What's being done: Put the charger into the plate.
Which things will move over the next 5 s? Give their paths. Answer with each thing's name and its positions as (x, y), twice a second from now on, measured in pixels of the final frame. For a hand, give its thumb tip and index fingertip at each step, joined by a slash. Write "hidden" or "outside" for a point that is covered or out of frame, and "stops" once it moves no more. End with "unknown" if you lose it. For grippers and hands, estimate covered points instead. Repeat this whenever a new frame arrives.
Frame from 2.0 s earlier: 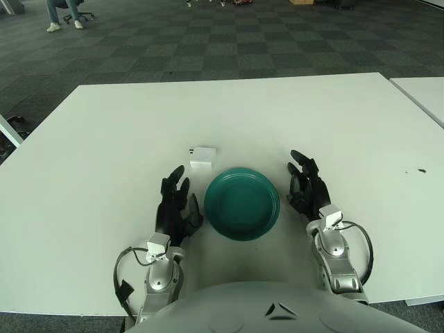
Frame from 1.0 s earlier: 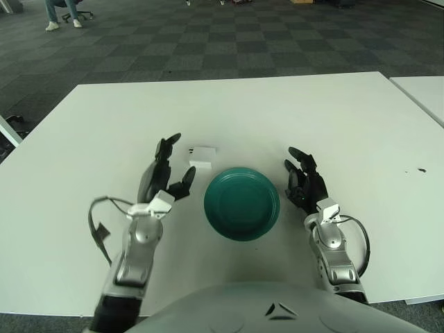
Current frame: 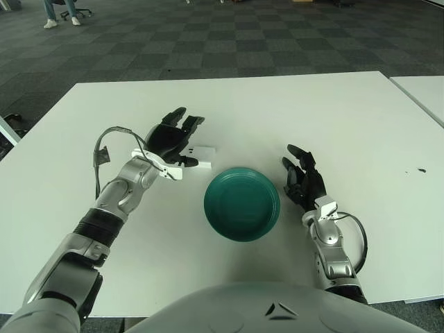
left robot hand: (197, 163)/(203, 119) (196, 171)/(207, 131) (199, 176)/(211, 141) (208, 174)/(215, 144) (221, 171)/(223, 144) (224, 162)/(224, 146) (221, 157)/(224, 148) (216, 160)/(222, 149) (211, 162)/(219, 150) (214, 160)/(224, 148) (222, 156)/(234, 144)

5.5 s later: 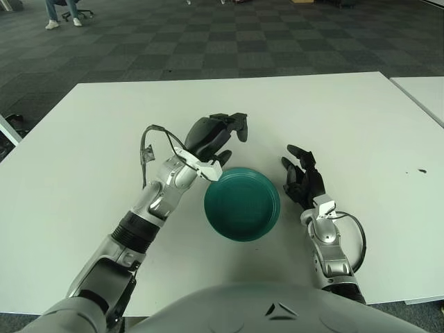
left robot hand: (230, 152)/(243, 141) (232, 155)/(246, 145) (216, 155)/(223, 135) (205, 156)/(206, 125) (202, 159)/(200, 123) (201, 163)/(198, 128) (204, 166)/(200, 133) (207, 169)/(202, 139) (210, 170)/(205, 140) (212, 167)/(205, 139) (213, 163)/(204, 138)

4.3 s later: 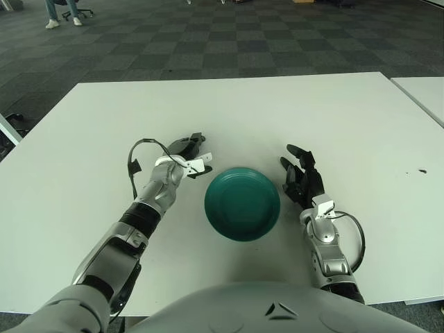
white charger: (198, 153) (196, 151) (196, 151) (194, 150) (192, 149) (192, 147) (197, 137) (214, 143) (236, 163) (240, 179) (241, 195)
left robot hand: (212, 169)/(205, 139) (212, 164)/(205, 139) (214, 161)/(204, 138) (209, 162)/(204, 137) (206, 164)/(204, 137) (203, 164)/(206, 138) (209, 154)/(217, 123) (225, 160)/(238, 128) (244, 183)/(265, 151) (243, 200)/(269, 170) (237, 215)/(268, 189)

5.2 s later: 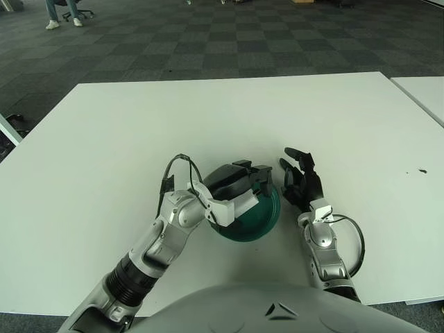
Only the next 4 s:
white charger: (241, 201) (237, 206) (238, 209) (243, 212) (251, 214) (255, 215) stops
left robot hand: (234, 221)/(268, 196) (228, 226)/(264, 203) (228, 230)/(264, 208) (241, 237)/(268, 205) (257, 232)/(275, 192) (257, 208)/(265, 164) (239, 193)/(239, 145) (203, 178)/(197, 149) (189, 181)/(184, 157)

